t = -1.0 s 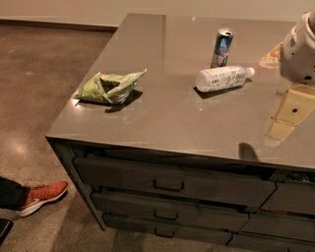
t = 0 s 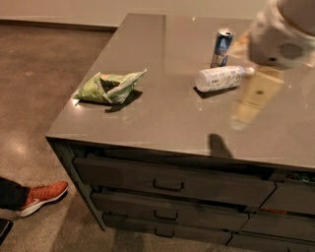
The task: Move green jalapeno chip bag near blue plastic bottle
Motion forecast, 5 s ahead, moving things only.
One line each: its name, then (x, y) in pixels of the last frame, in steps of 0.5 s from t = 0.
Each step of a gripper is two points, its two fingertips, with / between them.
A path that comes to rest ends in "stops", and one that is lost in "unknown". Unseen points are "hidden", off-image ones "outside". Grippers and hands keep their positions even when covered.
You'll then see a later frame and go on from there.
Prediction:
green jalapeno chip bag: (110, 88) (110, 88) (110, 88) (110, 88) (110, 88) (111, 88) (113, 87) (132, 85) (154, 81) (170, 79) (181, 79)
robot gripper: (237, 127)/(230, 53) (193, 117)/(192, 52) (149, 108)/(155, 51) (137, 106)/(143, 58) (124, 105)/(131, 66) (118, 102)/(123, 74) (125, 94)/(126, 87) (145, 89)/(146, 82) (167, 84)/(168, 78) (184, 82)/(185, 77) (195, 82)/(196, 76)

